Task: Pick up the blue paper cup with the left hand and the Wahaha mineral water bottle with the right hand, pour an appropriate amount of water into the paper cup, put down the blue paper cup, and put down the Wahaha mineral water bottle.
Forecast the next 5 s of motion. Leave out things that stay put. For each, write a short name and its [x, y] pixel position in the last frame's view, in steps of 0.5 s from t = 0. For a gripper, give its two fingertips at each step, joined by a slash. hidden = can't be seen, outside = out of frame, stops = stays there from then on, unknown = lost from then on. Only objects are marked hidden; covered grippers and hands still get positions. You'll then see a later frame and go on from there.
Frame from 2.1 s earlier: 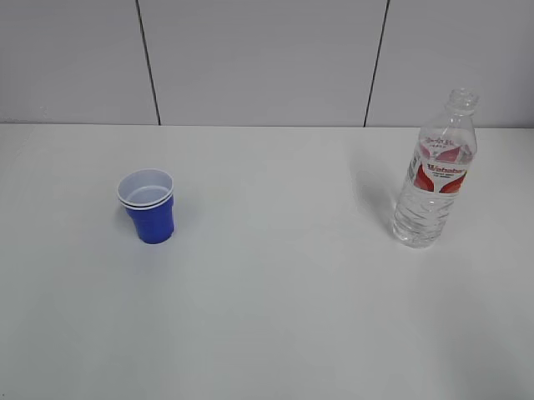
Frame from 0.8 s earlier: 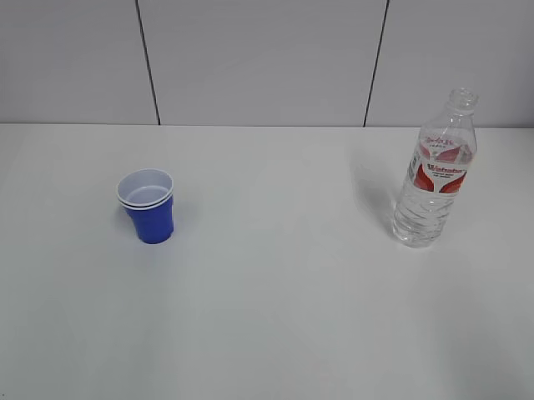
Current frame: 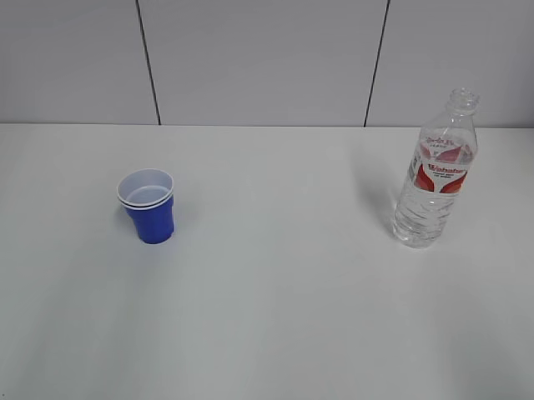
robot's left gripper: outside outside outside outside/[18, 76] [59, 145]/[98, 155] [97, 214]/[130, 226] [94, 217]/[135, 230] [118, 219]/[151, 233] [130, 221]/[165, 233] [131, 213]/[167, 224] [136, 219]/[171, 227]

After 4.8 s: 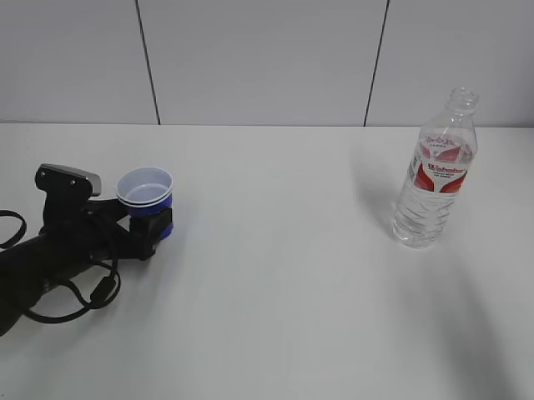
blue paper cup: [147, 203] [148, 204] [147, 203] [144, 200] [155, 202] [158, 180] [153, 164] [157, 168] [154, 164] stops
robot's left gripper: [135, 208]/[170, 218] [139, 219]/[174, 228] [141, 205]/[176, 213] [143, 206]/[172, 212] [155, 207]/[182, 216] [160, 178]/[184, 198] [159, 166]/[183, 185] [162, 169]/[185, 187] [158, 166]/[183, 183] stops
robot's right gripper: outside outside outside outside outside outside outside outside outside [508, 50]/outside [478, 111]/[528, 107]

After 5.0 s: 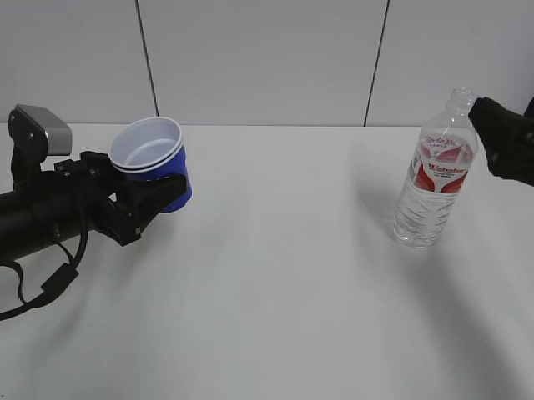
robot's right gripper: [478, 111]/[528, 107] [469, 152]/[520, 141] [450, 171]/[497, 165] [434, 205]/[477, 201] [424, 209]/[474, 199] [418, 214]/[466, 198] [396, 228]/[431, 207] [401, 221]/[444, 201] [417, 189]/[467, 178] [429, 183]/[479, 175] [436, 177]/[486, 170]

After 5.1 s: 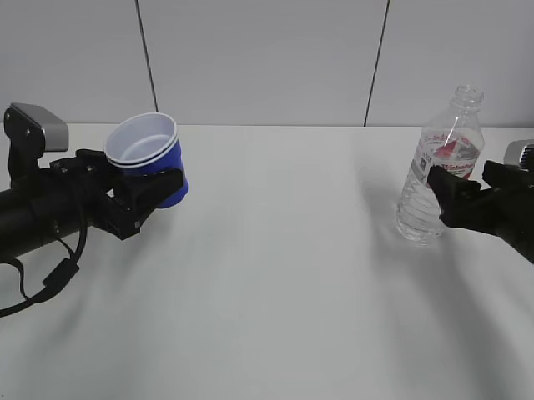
blue paper cup: [149, 160] [149, 160] [149, 159] [149, 159] [148, 158] [148, 158] [148, 158] [150, 158] [168, 156] [229, 192] [275, 194]
clear Wahaha water bottle: [441, 168] [441, 168] [441, 168] [441, 168] [441, 168] [441, 168] [442, 167] [447, 163] [454, 140] [468, 89] [439, 85]
robot's left gripper: [153, 162]/[178, 176] [153, 162]/[178, 176] [153, 161]/[178, 176] [153, 161]/[178, 176] [152, 160]/[177, 175] [152, 160]/[177, 174] [152, 160]/[177, 174] [152, 160]/[177, 174] [168, 156]/[192, 170] [235, 196]/[253, 216] [290, 190]/[307, 212]
robot's right gripper: [435, 177]/[485, 169] [424, 178]/[470, 170] [416, 177]/[462, 169] [410, 178]/[452, 169] [409, 172]/[450, 164] [406, 178]/[446, 171] [408, 178]/[444, 171] [411, 174]/[443, 172] [418, 150]/[452, 147] [432, 101]/[471, 91] [411, 108]/[445, 83]

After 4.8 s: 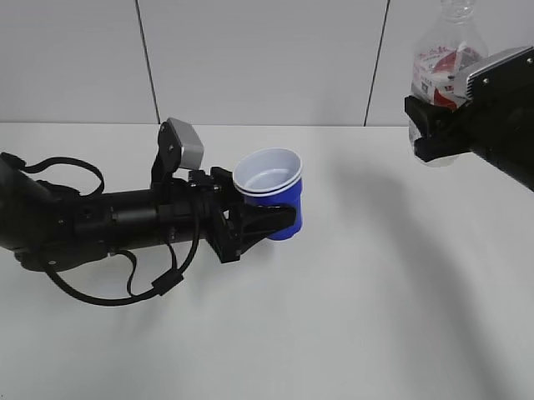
blue paper cup: [270, 193] [284, 196] [291, 201] [291, 197] [295, 200] [299, 204] [301, 207] [302, 208] [306, 206] [314, 201] [311, 201]
clear Wahaha water bottle: [446, 82] [425, 90] [420, 102] [409, 106] [401, 107] [394, 108] [388, 111] [384, 115] [382, 117] stops
robot's left gripper: [276, 193]/[293, 215] [287, 197]/[304, 220] [293, 201]/[310, 225] [292, 195]/[308, 220] [303, 203]/[316, 231] [305, 204]/[317, 233] [306, 207]/[317, 236] [306, 207]/[318, 237] [308, 206]/[320, 235] [315, 199]/[329, 227] [313, 200]/[328, 227]
robot's right gripper: [413, 103]/[450, 83] [401, 118]/[430, 85] [400, 122]/[424, 84] [393, 120]/[411, 80] [382, 108]/[400, 67] [382, 113]/[397, 73] [378, 116]/[390, 76] [374, 119]/[384, 79] [372, 121]/[380, 81] stops

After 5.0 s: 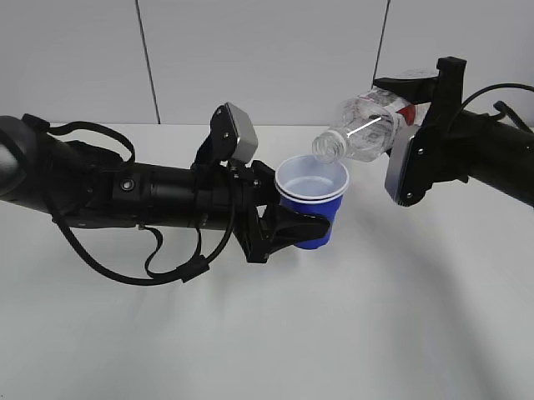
blue paper cup: [311, 201] [312, 206] [313, 211] [313, 215] [314, 219] [316, 222] stops
robot's left gripper: [312, 200]/[327, 227] [314, 208]/[328, 236] [314, 210]/[327, 238] [314, 212]/[327, 242] [315, 217]/[326, 248] [318, 219]/[329, 251] stops

